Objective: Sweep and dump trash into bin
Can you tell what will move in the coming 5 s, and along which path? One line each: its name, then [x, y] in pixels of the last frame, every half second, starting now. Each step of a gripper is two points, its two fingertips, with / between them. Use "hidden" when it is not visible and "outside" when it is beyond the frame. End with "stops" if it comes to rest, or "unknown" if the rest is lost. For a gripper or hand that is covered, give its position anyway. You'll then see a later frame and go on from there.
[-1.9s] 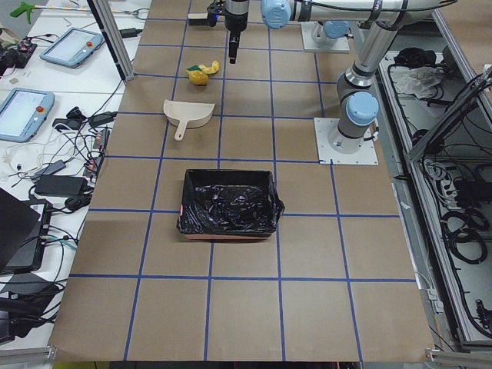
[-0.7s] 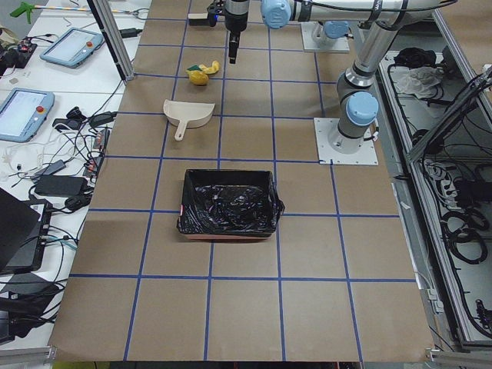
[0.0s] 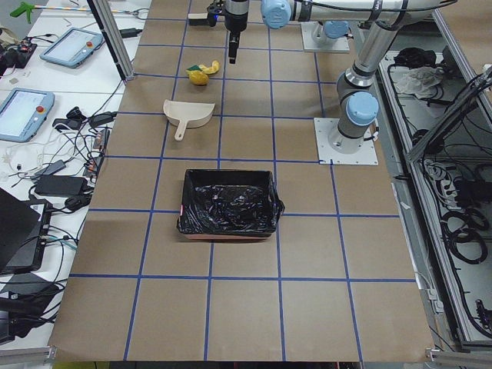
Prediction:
robot's right gripper: outside outside outside outside outside outside [234, 9]/[232, 1] [233, 14]/[232, 6] [232, 17]/[232, 10] stops

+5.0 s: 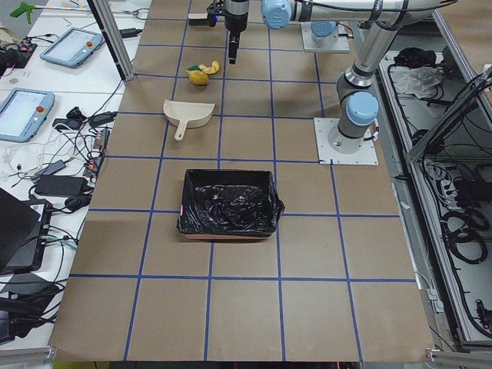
hand brush with black bristles: [208, 18] [205, 17] [202, 17] [199, 18] [198, 25] [198, 30] [202, 37] [206, 43] [209, 46] [212, 49] [214, 52]
robot's left gripper: [232, 64]/[235, 49] [233, 65]/[235, 50] [225, 78]/[232, 63] [204, 102]/[222, 92] [186, 120]/[208, 120] [175, 126]/[195, 130] [175, 131]/[195, 135] [177, 134]/[190, 136] [182, 135]/[184, 135] [182, 135]/[184, 135] [177, 134]/[189, 136]
robot's right gripper: [232, 17]/[232, 14] [231, 15]/[231, 13] [227, 13]/[226, 11] [224, 18]/[224, 16] [224, 26]/[224, 23] [224, 33]/[225, 30] [227, 42]/[228, 39] [233, 44]/[234, 42] [238, 46]/[238, 44] [240, 49]/[241, 46] [242, 53]/[242, 50]

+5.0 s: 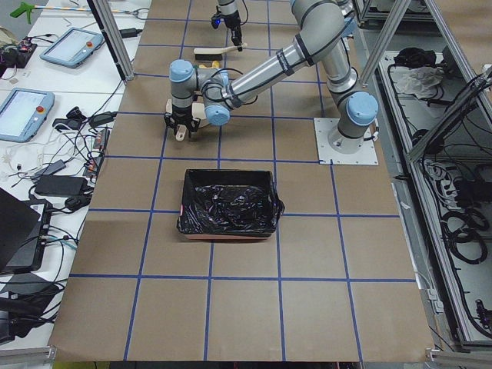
hand brush with black bristles: [214, 52] [214, 55] [213, 57] [212, 60] [211, 63] [209, 67] [208, 69] hidden hidden hidden hidden
toy croissant: [210, 68] hidden hidden hidden hidden hidden hidden hidden [200, 87] hidden hidden
robot's right gripper: [242, 52]/[242, 50] [242, 56]/[243, 53] [241, 59]/[242, 57] [238, 62]/[239, 59] [234, 68]/[235, 65] [234, 71]/[234, 68] [234, 74]/[235, 71] [235, 79]/[236, 76] [236, 82]/[237, 80] [237, 89]/[238, 86] [237, 97]/[238, 95]

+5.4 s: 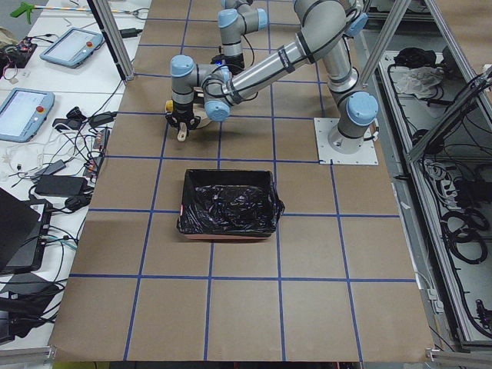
hand brush with black bristles: [212, 95] [211, 89] [211, 84] [208, 77] [202, 67] [196, 65] [190, 63] [187, 65] hidden hidden hidden
robot's right gripper: [241, 101]/[242, 98] [241, 100]/[242, 98] [238, 96]/[240, 94] [237, 86]/[238, 83] [232, 73]/[233, 70] [225, 71]/[225, 68] [218, 65]/[218, 62] [214, 71]/[215, 68] [216, 77]/[217, 74] [220, 84]/[221, 81] [223, 88]/[224, 85]

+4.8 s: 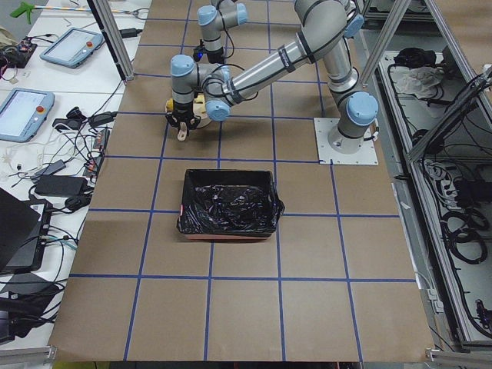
hand brush with black bristles: hidden [200, 89] [201, 95] [202, 101] [200, 99] [197, 93] [194, 84] [194, 68] [194, 51] [194, 33] [193, 15]
toy croissant: [196, 100] [196, 100] [197, 105] [198, 111] [198, 113] [198, 113] [198, 113] [199, 113] [200, 113] [202, 114] [204, 116]
robot's right gripper: [222, 87]/[224, 84] [225, 91]/[226, 88] [229, 100]/[230, 97] [231, 105]/[233, 103] [230, 106]/[232, 103] [226, 100]/[227, 98] [222, 95]/[224, 93] [224, 80]/[225, 77] [223, 56]/[224, 53] [220, 34]/[221, 31] [220, 18]/[221, 16]

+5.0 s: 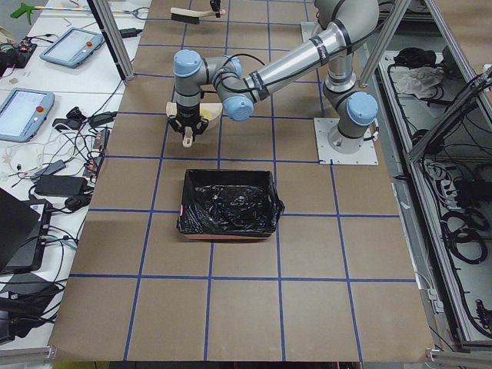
beige dustpan: [193, 118] [208, 147] [222, 176] [227, 203] [229, 217] [224, 204] [209, 167] [194, 137] [179, 119] [180, 113] [185, 114]
hand brush with black bristles: [193, 15] [199, 13] [205, 12] [206, 14] [207, 16] stops
yellow-brown toy potato: hidden hidden [206, 176] [209, 192] [208, 198] [203, 192] stops
yellow-green sponge piece: hidden hidden [213, 168] [216, 192] [218, 202] [218, 196] stops
toy croissant: [204, 115] [219, 144] [234, 172] [236, 197] [235, 207] [233, 200] stops
robot's left gripper: [186, 139]/[194, 140] [202, 174]/[212, 174] [218, 206]/[228, 205] [224, 228]/[235, 227] [218, 233]/[230, 233] [211, 224]/[222, 225] [194, 198]/[205, 200] [179, 150]/[189, 152] [168, 132]/[176, 133] [169, 130]/[176, 131] [177, 130]/[184, 131]
robot's right gripper: [220, 19]/[220, 16] [226, 13]/[227, 11] [230, 12]/[230, 10] [230, 14]/[231, 12] [231, 15]/[231, 13] [231, 16]/[231, 14] [231, 17]/[231, 15] [231, 17]/[231, 15] [230, 18]/[231, 9] [231, 8]/outside outside

